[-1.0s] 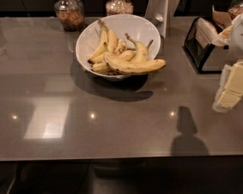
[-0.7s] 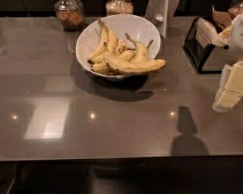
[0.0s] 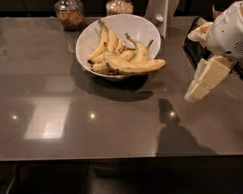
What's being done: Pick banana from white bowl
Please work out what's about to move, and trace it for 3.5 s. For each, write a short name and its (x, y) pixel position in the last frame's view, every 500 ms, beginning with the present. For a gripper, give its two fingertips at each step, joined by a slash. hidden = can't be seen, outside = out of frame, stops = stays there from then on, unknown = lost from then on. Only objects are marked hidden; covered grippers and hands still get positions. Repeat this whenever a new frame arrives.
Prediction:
robot gripper: (189, 99)/(188, 36) (167, 96)/(164, 36) (154, 95)/(152, 36) (146, 96)/(144, 37) (138, 98)/(137, 38) (136, 90)/(135, 45) (133, 82)/(134, 53) (131, 77)/(133, 58)

